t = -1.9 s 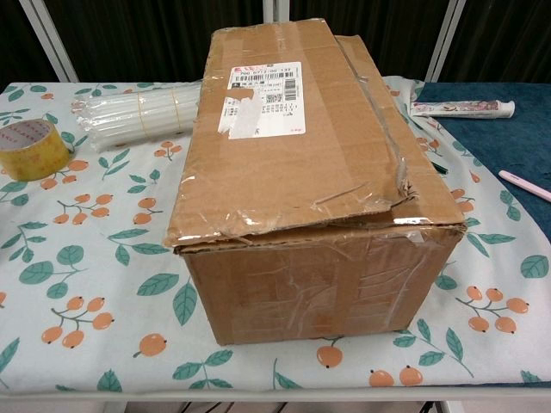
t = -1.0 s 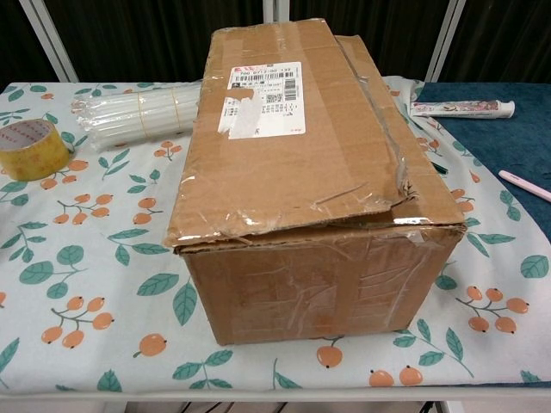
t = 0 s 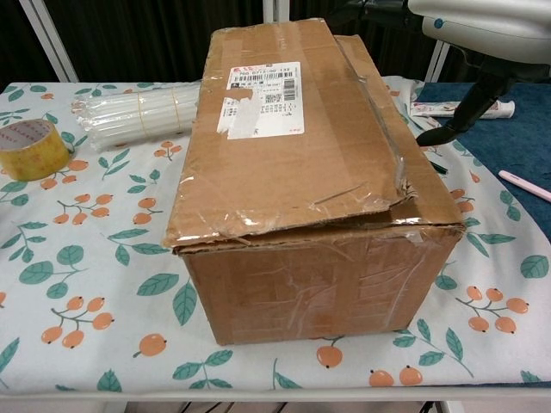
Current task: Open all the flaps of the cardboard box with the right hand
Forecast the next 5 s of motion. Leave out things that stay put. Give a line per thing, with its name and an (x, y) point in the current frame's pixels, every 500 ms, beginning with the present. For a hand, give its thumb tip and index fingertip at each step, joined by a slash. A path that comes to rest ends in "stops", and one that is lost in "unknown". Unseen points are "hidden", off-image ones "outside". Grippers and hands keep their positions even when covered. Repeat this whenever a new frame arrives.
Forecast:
brown cardboard box: (305, 188) (294, 185) (298, 186) (297, 181) (291, 182) (285, 188) (296, 191) (299, 191) (299, 191) (316, 191) (323, 187)
right robot hand: (418, 140)/(328, 21) (399, 129)/(315, 15) (369, 116)/(288, 20) (315, 60)/(255, 1) (187, 5)/(153, 0) (109, 4)/(76, 0) (222, 26)/(205, 63) (252, 78)/(227, 120) (240, 102)/(199, 133) (238, 85)/(233, 130) (261, 12)/(271, 71)

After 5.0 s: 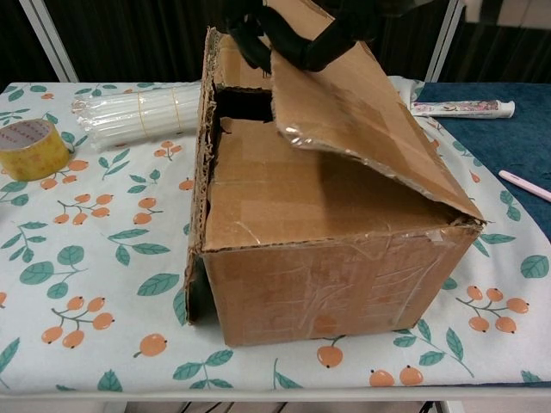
brown cardboard box: (323, 187) (337, 177) (343, 177) (342, 188) (325, 195) (325, 195) (325, 195) (322, 189) (322, 183) (323, 189) (323, 191)
right robot hand: (261, 12)/(271, 71) outside outside outside outside (329, 96)/(280, 0) (322, 107)/(264, 16) (292, 51)/(242, 6) outside outside outside

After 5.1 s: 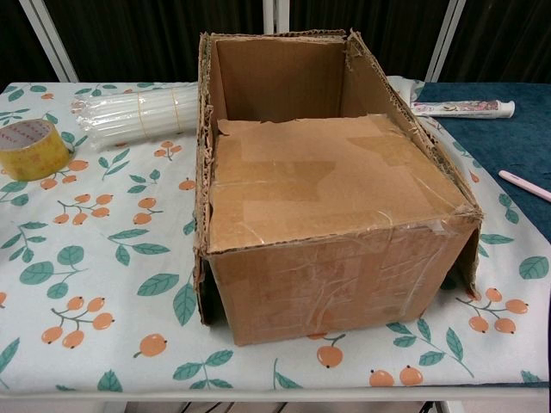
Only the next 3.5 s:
brown cardboard box: (323, 191) (323, 191) (323, 191) (332, 199) (344, 201) (351, 203) (350, 221) (352, 234)
right robot hand: outside (328, 67)/(287, 82) (312, 109)/(265, 120) (324, 73)/(281, 93) (372, 19)/(315, 34) (422, 0)/(362, 4) outside outside

